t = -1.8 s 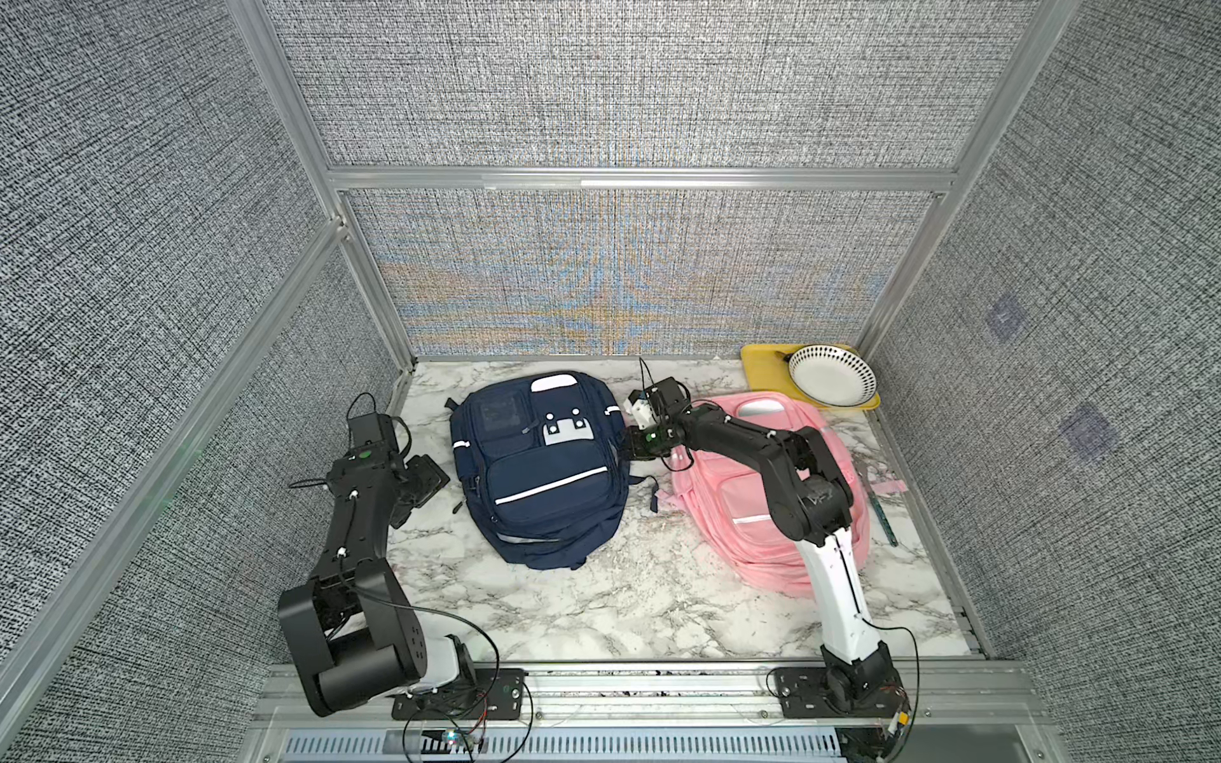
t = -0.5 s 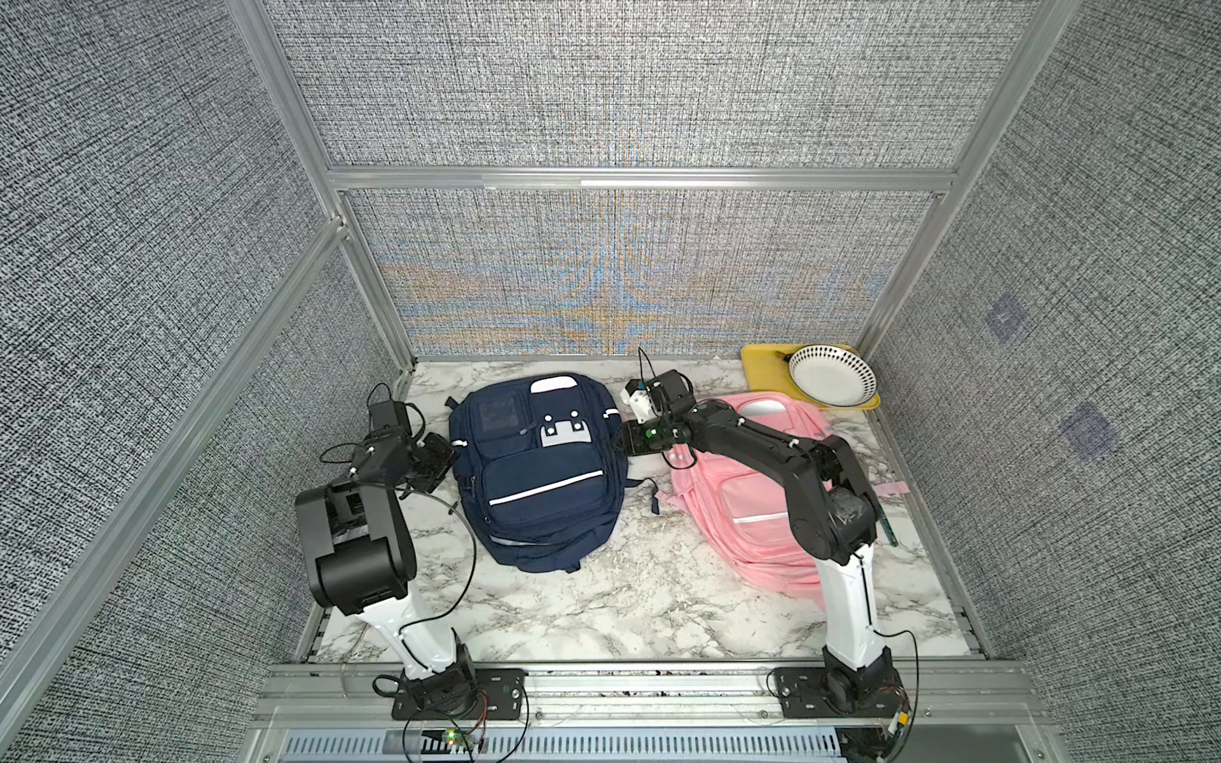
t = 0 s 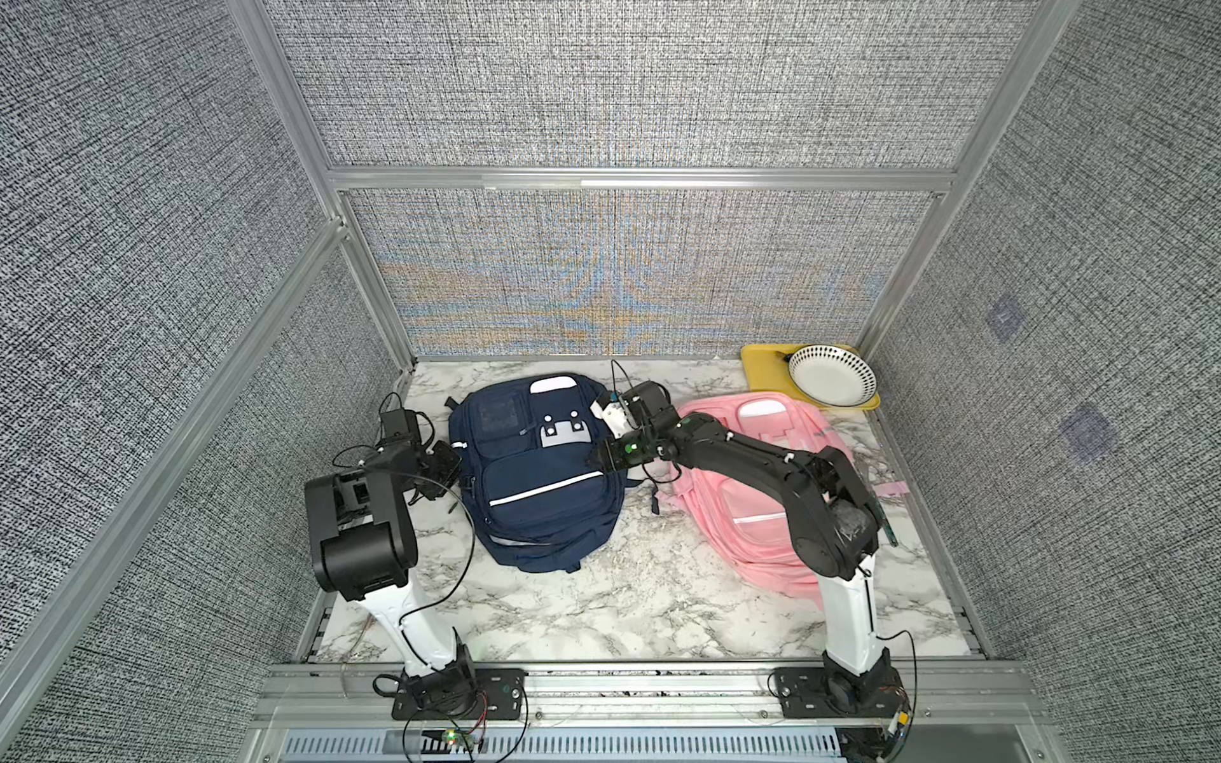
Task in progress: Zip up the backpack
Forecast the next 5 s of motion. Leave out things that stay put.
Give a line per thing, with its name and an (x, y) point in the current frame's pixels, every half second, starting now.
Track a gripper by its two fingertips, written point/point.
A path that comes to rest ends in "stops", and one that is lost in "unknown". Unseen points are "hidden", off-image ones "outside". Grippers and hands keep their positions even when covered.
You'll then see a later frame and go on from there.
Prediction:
navy blue backpack: (538, 469) (549, 473) (553, 473) (553, 472) (552, 466) (560, 451) (563, 445) (556, 441) (556, 445) stops
robot's left gripper: (461, 475)/(464, 470) (474, 472)/(475, 471) (479, 476)/(480, 475) (481, 480)/(482, 479) (481, 479)/(482, 478) (492, 486)/(493, 485) (500, 483)/(500, 482) (497, 481)/(498, 480) (497, 483)/(498, 482) (496, 487)/(499, 481) (492, 496)/(498, 484)
robot's right gripper: (584, 462)/(597, 458) (551, 494)/(564, 484) (533, 537)/(541, 517) (539, 555)/(547, 534) (547, 536)/(548, 536) (574, 508)/(574, 507) (591, 492)/(591, 491) (583, 485)/(590, 480) (596, 495)/(616, 487) (533, 454)/(548, 442) (522, 504)/(536, 492)

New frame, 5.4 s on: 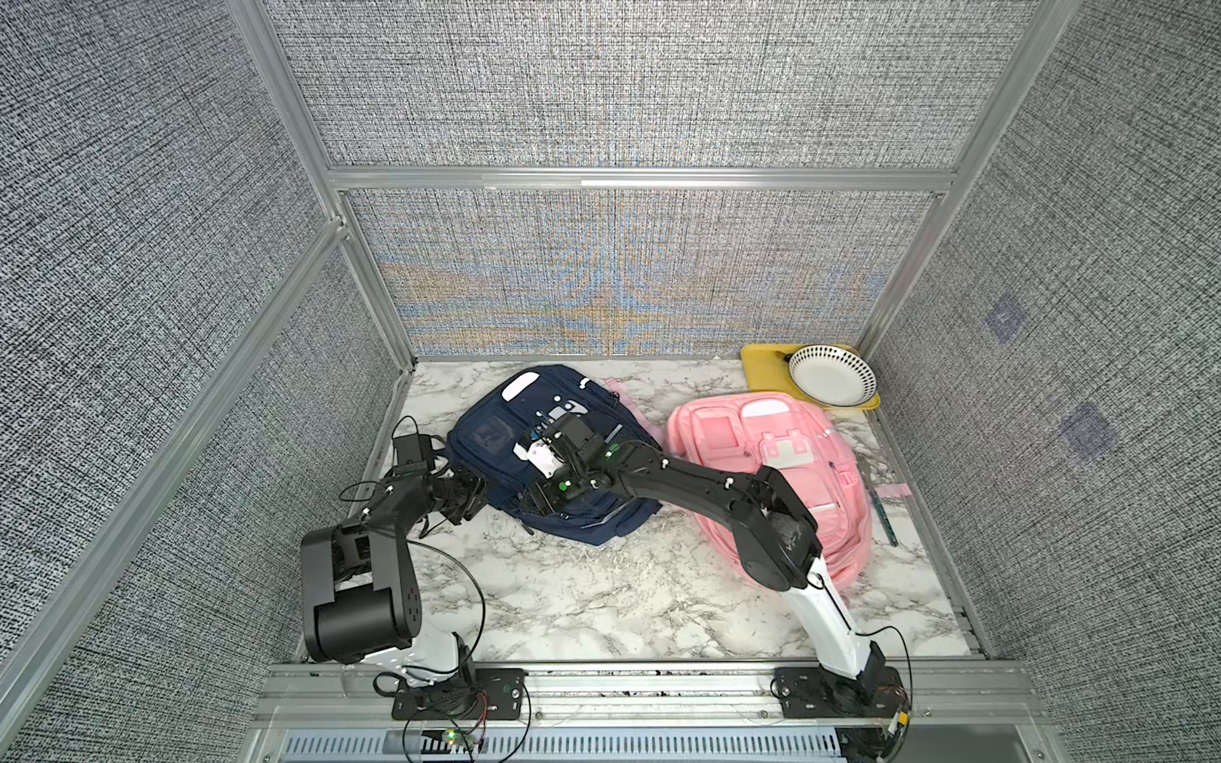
robot's left gripper: (489, 498)/(498, 481) (488, 500)/(498, 482) (489, 497)/(499, 479) (492, 499)/(500, 482) (492, 491)/(496, 484) (493, 488)/(493, 488) (490, 490)/(490, 490) (483, 492)/(483, 492) (485, 498)/(491, 489) (505, 508)/(522, 492) (529, 531)/(553, 510)
robot's right gripper: (520, 509)/(534, 498) (520, 514)/(536, 503) (522, 512)/(536, 504) (529, 498)/(529, 498) (532, 507)/(533, 506) (552, 514)/(554, 514) (579, 508)/(581, 507) (616, 491)/(617, 491) (609, 502)/(610, 501) (596, 510)/(598, 510) (590, 513)/(591, 512)

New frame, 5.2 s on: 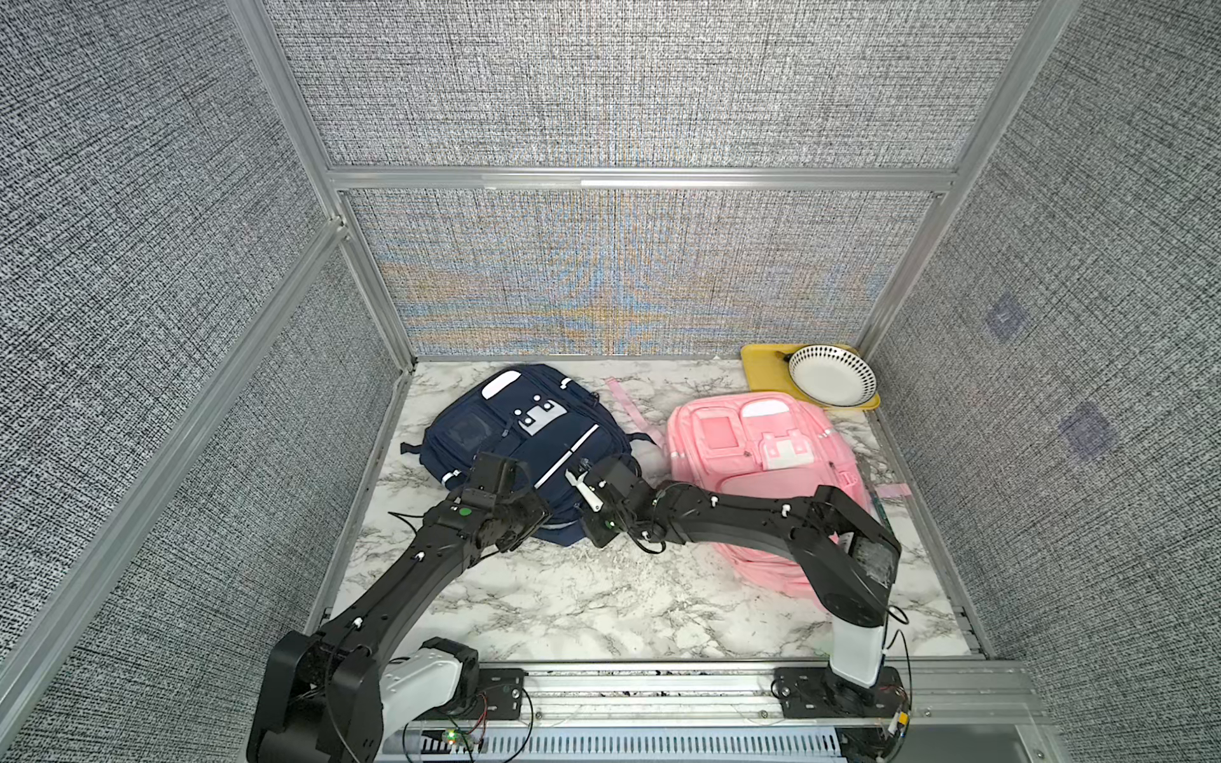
robot's left gripper: (533, 526)/(553, 507) (537, 516)/(553, 501) (534, 519)/(549, 504) (531, 512)/(532, 511) (512, 513)/(513, 512) (492, 515)/(493, 514) (501, 521)/(517, 506) (519, 536)/(535, 518) stops
robot's right gripper: (584, 518)/(585, 517) (580, 511)/(581, 510) (574, 520)/(575, 519) (578, 523)/(579, 521) (604, 509)/(606, 508) (614, 504)/(615, 503) (585, 504)/(586, 503) (576, 505)/(577, 504) (574, 513)/(575, 511) stops

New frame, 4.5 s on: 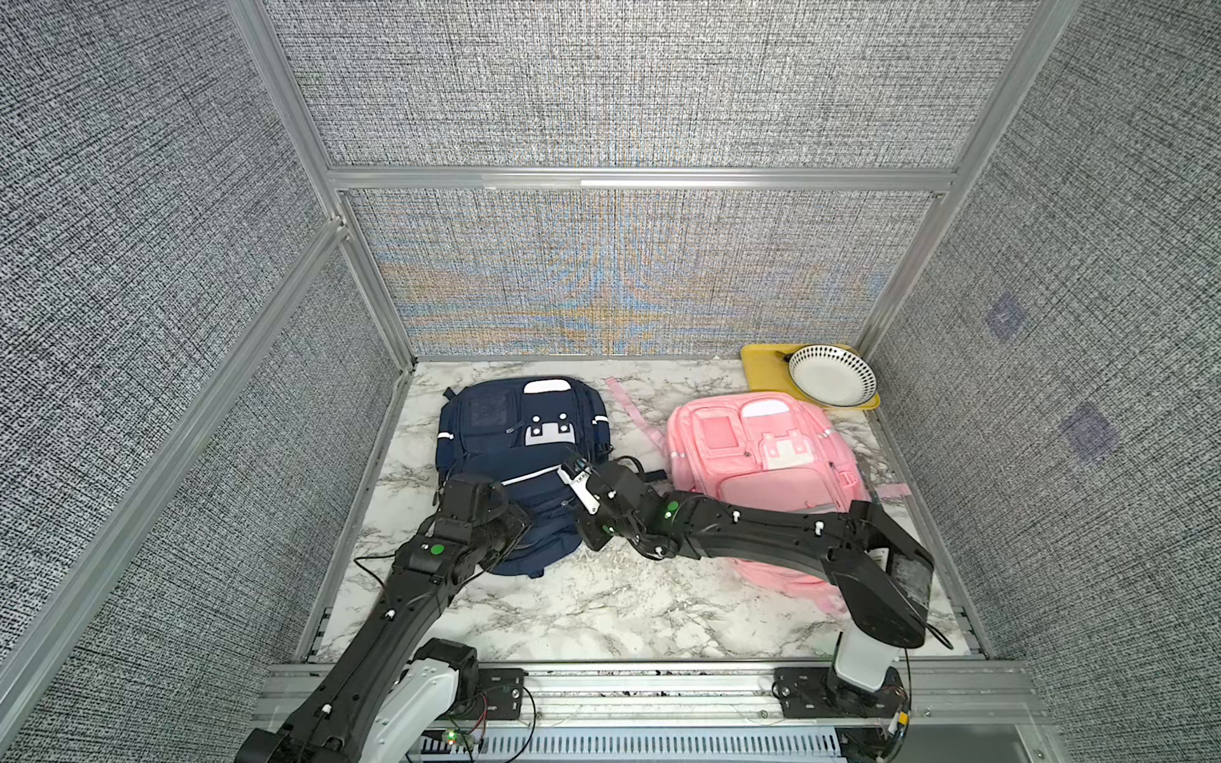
robot's left gripper: (516, 534)/(532, 513) (520, 536)/(534, 519) (517, 526)/(517, 526) (513, 533)/(529, 515) (522, 547)/(537, 523) (518, 542)/(532, 516) (515, 531)/(516, 529) (510, 521)/(511, 519) (506, 528)/(507, 526) (510, 525)/(511, 523) (514, 521)/(515, 519)
robot's right gripper: (572, 513)/(573, 512) (574, 520)/(575, 519) (581, 527)/(583, 526) (579, 520)/(580, 519) (576, 519)/(578, 518) (575, 526)/(576, 524) (574, 535)/(576, 533) (583, 530)/(584, 529) (605, 517)/(606, 516) (617, 483)/(618, 482) (619, 454)/(620, 453)

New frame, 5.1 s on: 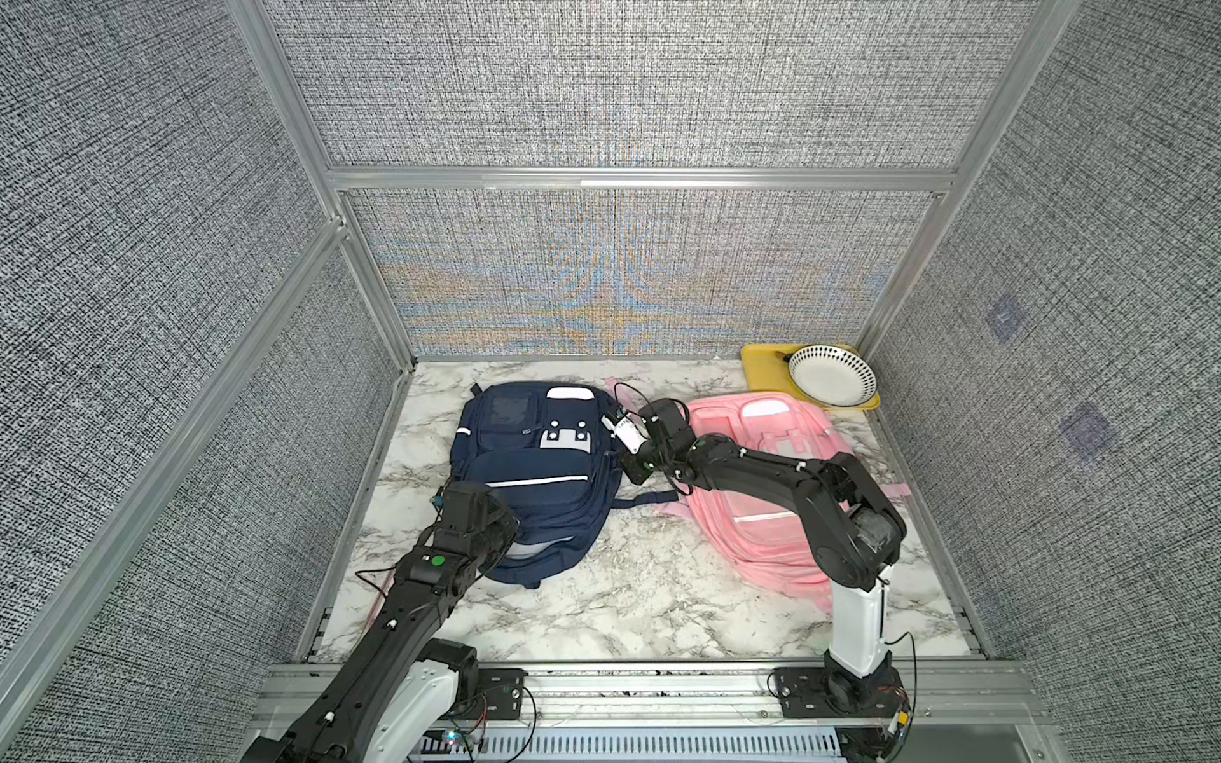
navy blue backpack: (534, 477) (537, 477) (538, 477) (540, 477) (542, 477) (542, 477) (539, 470) (536, 456) stops
robot's left gripper: (515, 520)/(516, 519) (532, 523)/(533, 522) (493, 520)/(513, 498) (450, 507)/(466, 485) (442, 484)/(458, 465) (445, 470)/(461, 452) (466, 454)/(467, 454) (471, 476)/(471, 476) (481, 498)/(481, 498) stops
robot's right gripper: (619, 453)/(620, 452) (616, 446)/(618, 444) (596, 469)/(613, 458) (543, 512)/(560, 498) (560, 517)/(577, 503) (582, 523)/(599, 510) (598, 511)/(617, 502) (608, 456)/(627, 451) (599, 447)/(619, 438) (571, 563)/(592, 542) (525, 564)/(550, 545)

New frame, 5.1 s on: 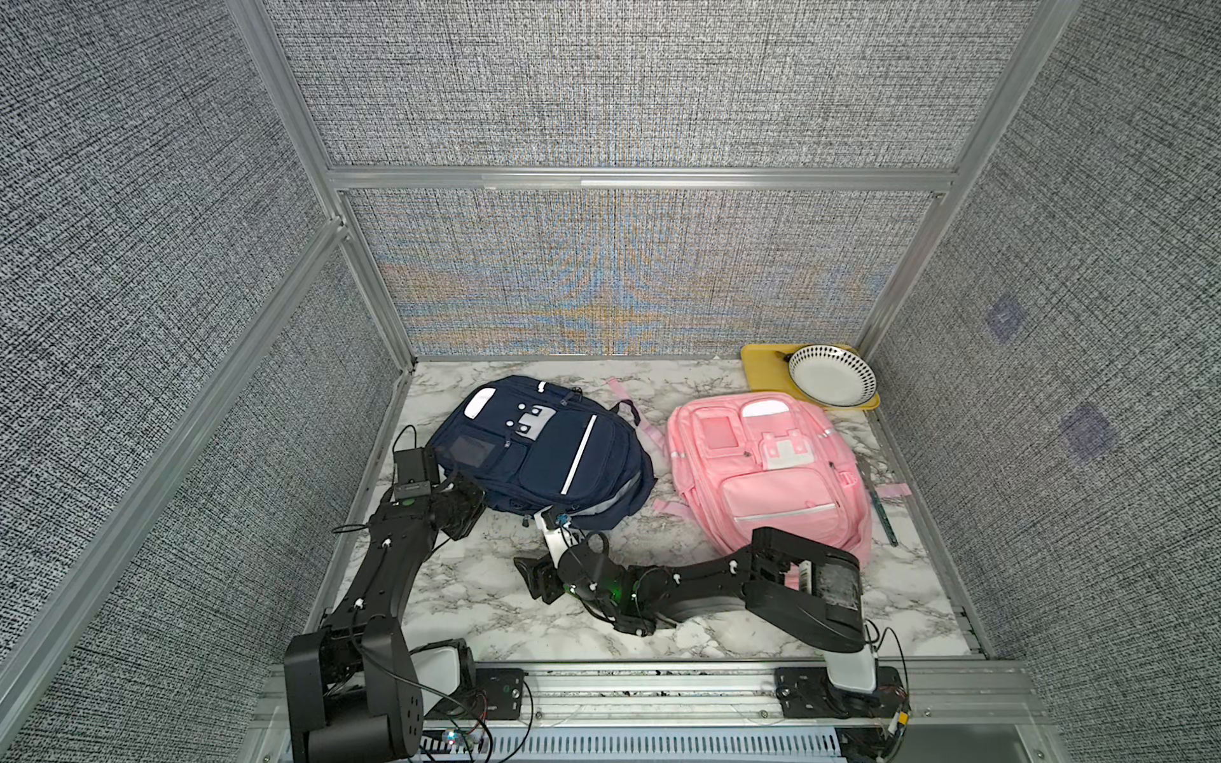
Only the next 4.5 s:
robot's right gripper: (515, 561)/(542, 542) (503, 536)/(535, 525) (521, 524)/(550, 517) (515, 516)/(533, 511) (538, 517)/(540, 516) (539, 526)/(541, 525) (548, 535)/(549, 534) (558, 542)/(560, 540) (571, 547)/(572, 545) (577, 544)/(579, 543)

